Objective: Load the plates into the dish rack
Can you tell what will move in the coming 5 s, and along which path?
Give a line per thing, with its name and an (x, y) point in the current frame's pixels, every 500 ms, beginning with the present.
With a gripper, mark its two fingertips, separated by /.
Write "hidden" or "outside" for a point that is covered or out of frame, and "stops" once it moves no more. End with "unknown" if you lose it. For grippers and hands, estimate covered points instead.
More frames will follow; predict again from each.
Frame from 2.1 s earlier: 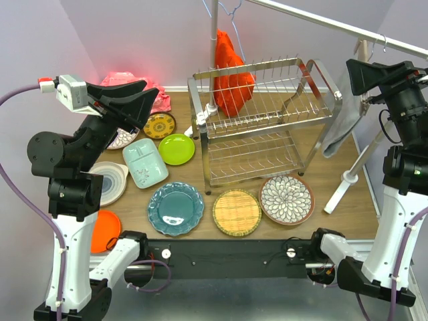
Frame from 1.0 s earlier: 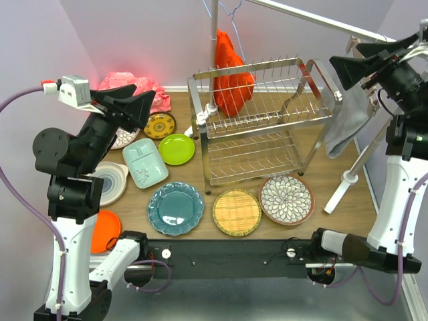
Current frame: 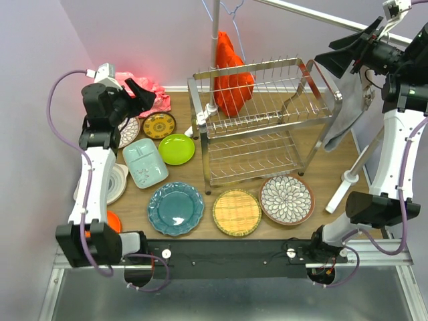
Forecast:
robot's left gripper: (140, 99)/(155, 94) (146, 107)/(158, 102) (150, 115)/(162, 111) (159, 127)/(171, 127) (181, 141)/(192, 148) (177, 137)/(188, 143) (169, 134)/(182, 140) (168, 136)/(182, 143) (168, 138)/(182, 144) (165, 138)/(179, 143) (165, 141)/(179, 145)
robot's right gripper: (317, 56)/(330, 45) (306, 59)/(321, 45) (306, 72)/(320, 51) (307, 82)/(321, 58) (308, 113)/(327, 85) (307, 152)/(328, 128) (304, 182)/(324, 170) (306, 203)/(319, 187) (306, 212)/(308, 191) (307, 222)/(301, 201) (298, 229)/(286, 209)

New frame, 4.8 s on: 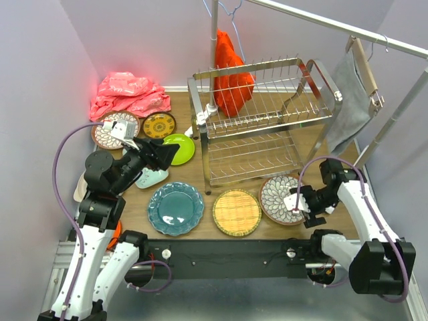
robot's right gripper: (304, 224)/(295, 203) (291, 230)/(277, 214) (282, 229)/(273, 215) (275, 229)/(271, 217) (274, 223)/(273, 212) (276, 221)/(276, 211) (276, 221)/(276, 212) (276, 221)/(277, 212) (276, 221)/(277, 212) (274, 218)/(275, 211) (276, 212)/(276, 212)

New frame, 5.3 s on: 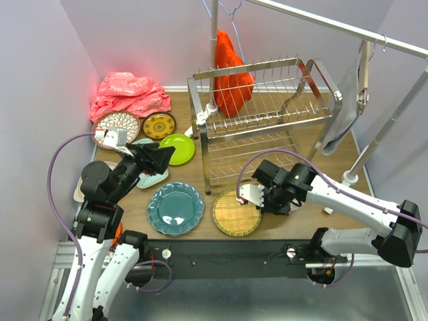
petal-patterned plate with orange-brown rim: (276, 196) (271, 201) (265, 202) (252, 199) (237, 199) (224, 202) (223, 203) (222, 205) (222, 207) (224, 200) (225, 185)
robot's left gripper: (160, 143)/(174, 146) (171, 159)/(181, 161) (184, 183)/(188, 180) (190, 199)/(195, 189) (195, 206)/(202, 191) (204, 205)/(211, 191) (206, 207)/(206, 206) (207, 210)/(207, 210) (206, 212)/(206, 212) (205, 195)/(205, 195) (204, 178)/(204, 178)
robot's right gripper: (276, 213)/(276, 213) (275, 214)/(275, 214) (272, 214)/(272, 214) (261, 207)/(261, 207) (246, 203)/(246, 203) (231, 208)/(231, 208) (224, 211)/(224, 211) (225, 221)/(221, 210) (238, 219)/(234, 194) (243, 173)/(253, 156) (242, 180)/(251, 168)

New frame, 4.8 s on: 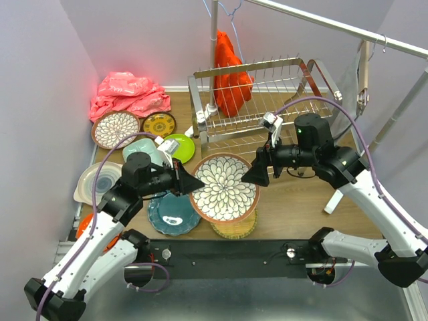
petal-patterned plate with orange-brown rim: (225, 189) (226, 181) (228, 175) (233, 170) (243, 169) (252, 141) (265, 106) (282, 76) (296, 58) (304, 58) (312, 59)
robot's left gripper: (204, 183)/(204, 183) (205, 175)/(205, 175) (205, 169)/(205, 169) (206, 163)/(206, 163) (207, 149)/(211, 159) (170, 105)/(184, 127) (168, 109)/(186, 124) (163, 116)/(183, 128) (161, 122)/(180, 132) (161, 126)/(180, 135) (158, 127)/(178, 135)
robot's right gripper: (242, 178)/(251, 164) (242, 179)/(249, 170) (244, 165)/(245, 164) (247, 158)/(248, 156) (257, 161)/(258, 160) (277, 134)/(278, 132) (282, 85)/(284, 83) (306, 57)/(308, 56) (321, 61)/(323, 61) (336, 57)/(339, 57) (340, 58)/(343, 58)

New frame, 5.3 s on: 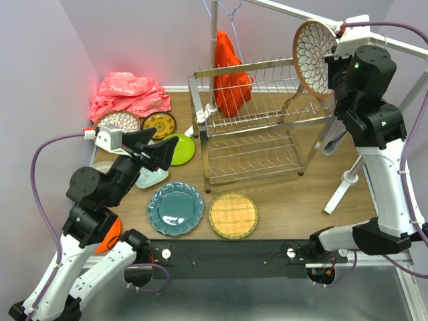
petal-patterned plate with orange-brown rim: (317, 60) (315, 63) (313, 67) (312, 67) (311, 70) (311, 73) (311, 73) (311, 73) (312, 73) stops
robot's left gripper: (157, 128)/(177, 136) (158, 129)/(178, 136) (158, 130)/(178, 137) (158, 129)/(178, 136) (158, 129)/(178, 136) (155, 130)/(176, 137) (155, 130)/(176, 137) (157, 128)/(177, 134) (161, 126)/(182, 129) (167, 148)/(186, 149) (175, 159)/(190, 156)
robot's right gripper: (341, 61)/(344, 61) (339, 66)/(342, 66) (335, 70)/(338, 69) (335, 70)/(337, 70) (332, 71)/(335, 71) (325, 75)/(332, 74) (319, 65)/(346, 64) (317, 54)/(347, 48) (291, 57)/(318, 38) (262, 68)/(282, 47) (257, 75)/(276, 53)

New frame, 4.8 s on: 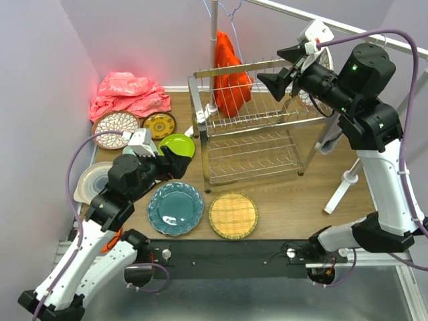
petal-patterned plate with brown rim: (116, 130) (116, 130) (116, 130) (116, 130) (116, 129) (116, 129) (117, 128) (123, 126) (122, 117) (123, 101) (127, 81)
robot's left gripper: (172, 158)/(190, 158) (158, 155)/(171, 147) (132, 137)/(141, 128) (112, 141)/(118, 129) (110, 147)/(114, 135) (110, 151)/(114, 140) (111, 146)/(112, 143) (114, 141)/(114, 141) (108, 132)/(108, 132) (108, 120)/(108, 120) (111, 91)/(111, 91)
robot's right gripper: (258, 74)/(276, 52) (256, 77)/(274, 56) (255, 78)/(274, 60) (250, 78)/(268, 63) (250, 75)/(270, 61) (250, 73)/(270, 61) (249, 71)/(269, 58) (250, 68)/(270, 55) (251, 70)/(271, 57) (246, 72)/(264, 59) (233, 77)/(247, 67)

